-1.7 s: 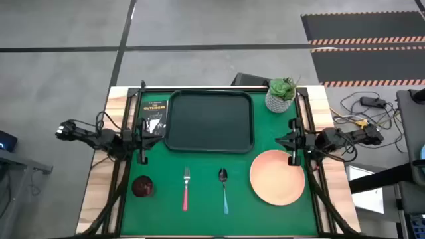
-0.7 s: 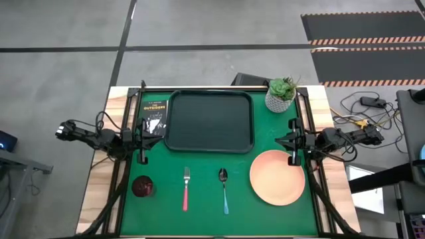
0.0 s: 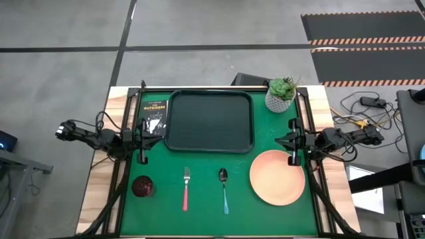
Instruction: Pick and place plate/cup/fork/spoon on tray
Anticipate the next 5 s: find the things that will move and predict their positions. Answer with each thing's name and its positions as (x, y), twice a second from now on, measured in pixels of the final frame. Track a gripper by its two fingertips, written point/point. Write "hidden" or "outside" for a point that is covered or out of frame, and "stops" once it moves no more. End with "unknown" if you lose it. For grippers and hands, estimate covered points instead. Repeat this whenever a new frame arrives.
robot's left gripper: (162, 138)/(162, 138) (162, 138)/(162, 138) (162, 138)/(162, 138) (162, 138)/(162, 138) (162, 138)/(162, 138) (162, 137)/(162, 137) (148, 130)/(148, 130) (163, 130)/(163, 130) (189, 156)/(189, 156) (175, 191)/(175, 191) (158, 195)/(158, 195)
robot's right gripper: (276, 140)/(276, 140) (276, 140)/(276, 140) (276, 140)/(276, 140) (276, 140)/(276, 140) (276, 140)/(276, 140) (276, 140)/(276, 140) (280, 137)/(280, 137) (290, 130)/(290, 130) (302, 123)/(302, 123) stops

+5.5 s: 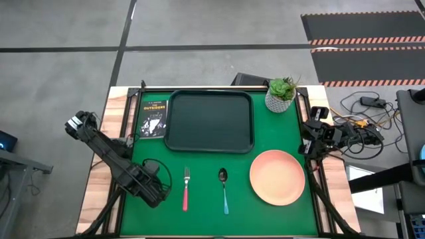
dark red cup: hidden hidden hidden hidden hidden (188, 136) (183, 104) (181, 101) stops
robot's left gripper: (151, 189)/(153, 191) (147, 190)/(153, 192) (151, 192)/(153, 193) (152, 196)/(152, 196) (172, 184)/(172, 184) (190, 134)/(190, 134) (186, 102)/(186, 102) (188, 105)/(188, 105) (186, 103)/(187, 104) (185, 101)/(187, 103) (190, 108)/(190, 109)

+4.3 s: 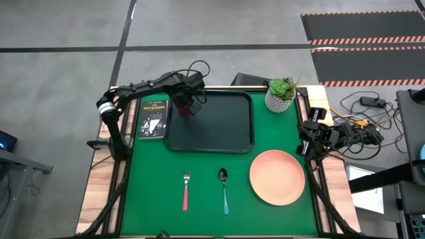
robot's left gripper: (185, 102)/(187, 104) (188, 100)/(190, 101) (191, 109)/(191, 109) (185, 103)/(185, 103) (194, 116)/(194, 116) (199, 156)/(199, 156) (193, 178)/(193, 178) (188, 181)/(188, 181) (189, 179)/(189, 179) (189, 181)/(189, 181) (195, 184)/(195, 184)

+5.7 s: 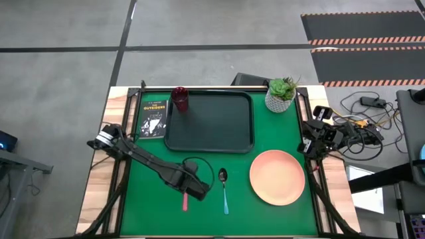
fork with pink handle: (186, 189) (186, 189) (186, 189) (188, 181) (189, 173) (196, 137) (194, 124) (190, 125) (187, 126) (184, 127) (183, 126)
robot's left gripper: (191, 185)/(191, 185) (189, 189)/(190, 189) (182, 187)/(189, 188) (187, 188)/(188, 188) (194, 170)/(194, 171) (203, 124)/(204, 124) (195, 122)/(195, 122) (188, 124)/(189, 124) (188, 124)/(189, 124) (185, 124)/(186, 124) (183, 123)/(184, 123)

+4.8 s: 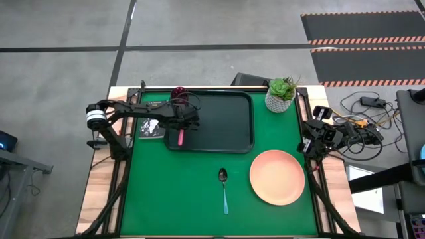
robot's left gripper: (184, 124)/(185, 124) (183, 123)/(184, 123) (182, 122)/(186, 123) (195, 129)/(198, 132) (190, 152)/(190, 157) (181, 149)/(181, 154) (178, 146)/(178, 152) (179, 150)/(179, 156) (179, 153)/(178, 158) stops
robot's right gripper: (304, 122)/(304, 122) (304, 122)/(304, 122) (304, 122)/(304, 122) (300, 119)/(300, 119) (284, 121)/(284, 121) (252, 128)/(252, 128) (224, 149)/(225, 149) (224, 181)/(224, 181) (223, 188)/(223, 187) (219, 181)/(225, 176) (217, 177)/(226, 169)

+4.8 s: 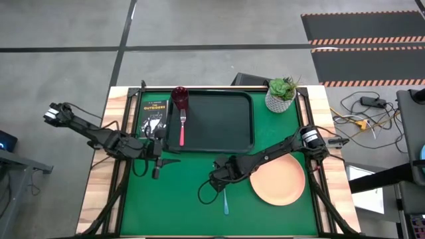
spoon with blue handle: (224, 191) (224, 191) (224, 191) (224, 191) (223, 192) (224, 192) (224, 192) (211, 167) (197, 141) (193, 134) (191, 131)
robot's right gripper: (216, 178)/(225, 170) (214, 179)/(222, 171) (212, 178)/(219, 172) (214, 177)/(218, 173) (214, 176)/(217, 173) (215, 175)/(216, 175) (214, 174)/(214, 174) (200, 161)/(200, 161) (190, 121)/(190, 121) (191, 103)/(191, 103) (185, 106)/(185, 106)

